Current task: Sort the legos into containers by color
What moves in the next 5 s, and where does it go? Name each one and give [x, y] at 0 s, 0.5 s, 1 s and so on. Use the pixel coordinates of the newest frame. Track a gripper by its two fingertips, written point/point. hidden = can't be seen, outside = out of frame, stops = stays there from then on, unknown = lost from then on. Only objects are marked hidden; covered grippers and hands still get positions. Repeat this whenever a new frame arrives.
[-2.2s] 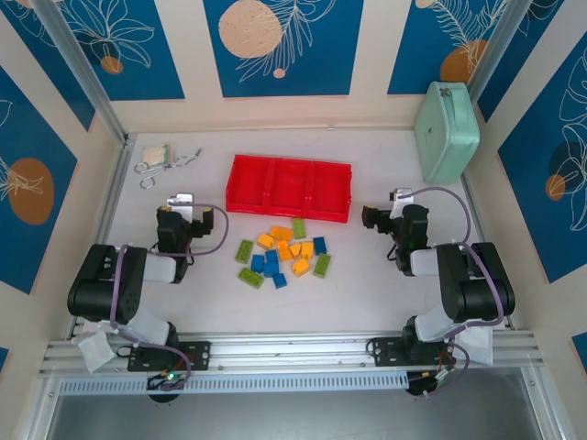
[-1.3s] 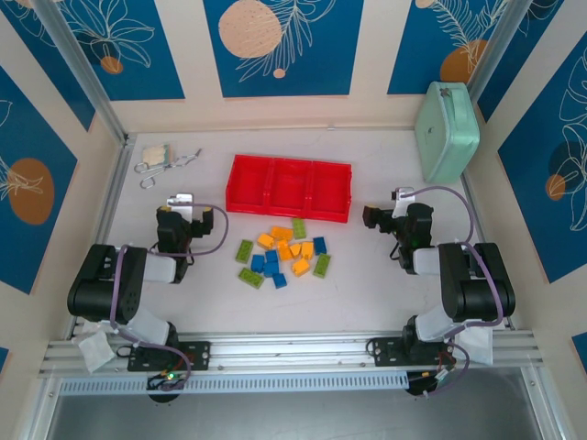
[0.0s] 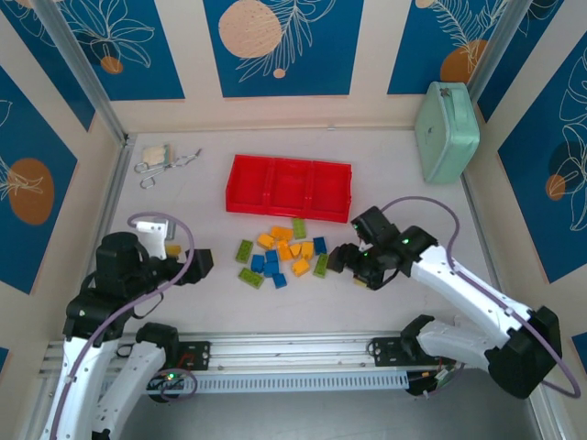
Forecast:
green lego brick: [322, 265] [322, 265] [322, 265] [322, 265] [325, 266] [324, 261] [323, 239] [325, 208] [326, 192] stops
robot's right gripper: [333, 268]/[357, 279] [319, 269]/[343, 278] [313, 265]/[335, 272] [312, 266]/[332, 272] [321, 266]/[338, 270] [324, 268]/[334, 268] [312, 221]/[321, 220] [326, 187]/[334, 187] [319, 191]/[336, 189] [309, 181]/[338, 180] [315, 223]/[337, 222]

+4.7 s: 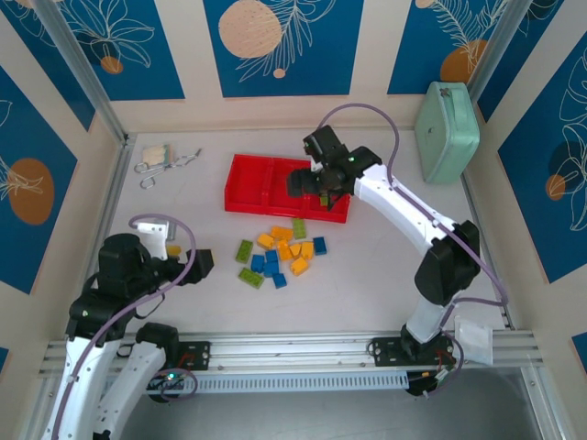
blue lego brick: [319, 246] [319, 246] [319, 246] [319, 246] [318, 241] [315, 228] [307, 194] [289, 187] [281, 196] hidden hidden
robot's right gripper: [297, 188]/[326, 186] [323, 234]/[343, 234] [317, 244]/[336, 242] [311, 243]/[330, 240] [318, 246]/[332, 245] [319, 244]/[328, 242] [301, 192]/[310, 193] [282, 181]/[291, 182] [277, 187]/[296, 190] [278, 216]/[300, 217] [269, 244]/[287, 243]

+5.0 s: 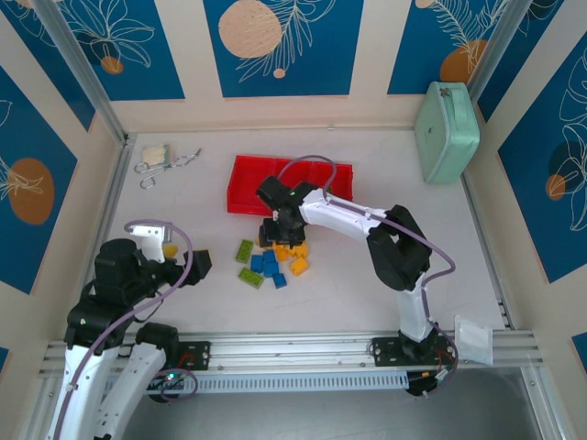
blue lego brick: [269, 257] [268, 257] [268, 257] [271, 256] [272, 254] [276, 222] [285, 186] [289, 182] [293, 181] hidden hidden
robot's right gripper: [269, 245]/[287, 243] [264, 253]/[281, 252] [261, 256]/[276, 254] [268, 256]/[280, 253] [270, 253]/[278, 250] [270, 222]/[278, 220] [284, 176]/[292, 175] [282, 179]/[294, 177] [276, 180]/[298, 177] [265, 222]/[293, 214] [277, 286]/[284, 257]

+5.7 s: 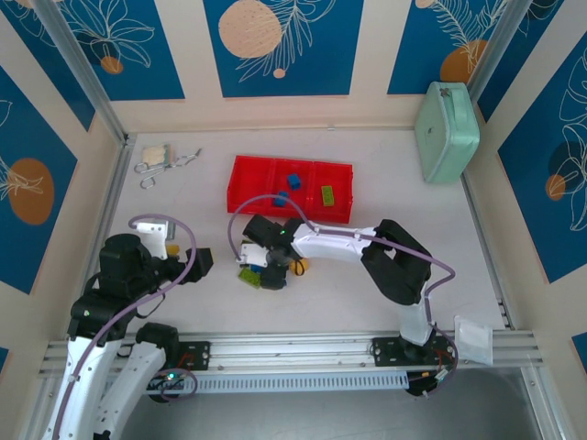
robot's right gripper: [271, 281]/[273, 258] [270, 279]/[272, 262] [272, 276]/[273, 266] [281, 257]/[285, 249] [280, 200]/[289, 196] [270, 178]/[278, 176] [275, 179]/[290, 176] [266, 181]/[294, 175] [281, 218]/[310, 219] [273, 273]/[301, 276] [279, 282]/[298, 283]

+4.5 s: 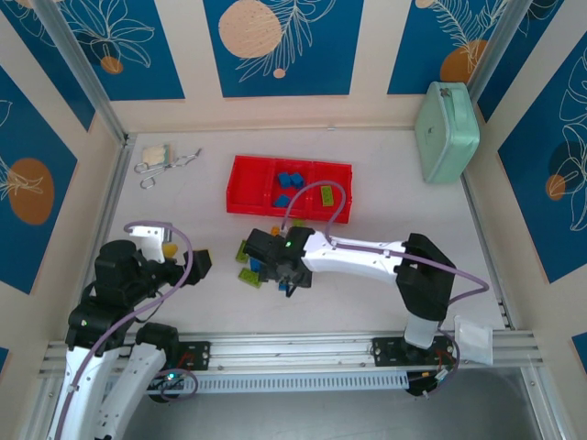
blue lego brick: [284, 284] hidden hidden hidden hidden hidden [290, 195] [296, 195] hidden [296, 195] [296, 195]
robot's right gripper: [273, 273]/[301, 276] [279, 282]/[298, 283] [278, 282]/[292, 282] [281, 271]/[290, 270] [281, 203]/[290, 202] [283, 187]/[292, 185] [289, 189]/[301, 186] [278, 196]/[303, 189] [255, 230]/[286, 227] [248, 257]/[271, 253] [247, 262]/[264, 258]

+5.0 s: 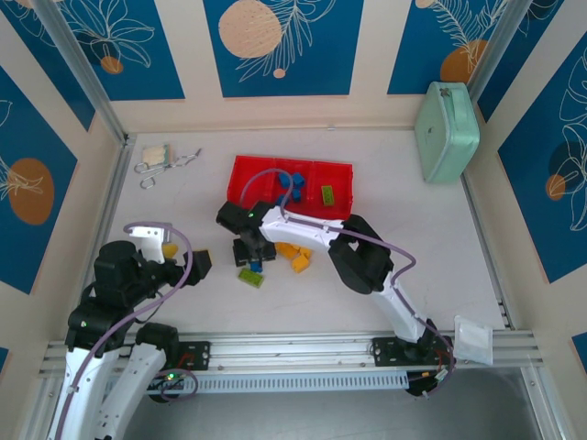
blue lego brick: [256, 263] [257, 264] [256, 253] [260, 223] [280, 183] [286, 187] stops
orange lego brick: [305, 248] [305, 248] [305, 248] [305, 248] [305, 248] [305, 248] [305, 248] [305, 248] [305, 248] [308, 249] [320, 252]
robot's right gripper: [247, 262]/[264, 258] [253, 262]/[264, 259] [255, 258]/[265, 256] [257, 220]/[267, 217] [274, 175]/[284, 173] [279, 181]/[296, 179] [270, 186]/[300, 180] [296, 226]/[326, 223] [297, 241]/[320, 241] [305, 245]/[322, 244] [317, 246]/[336, 246]

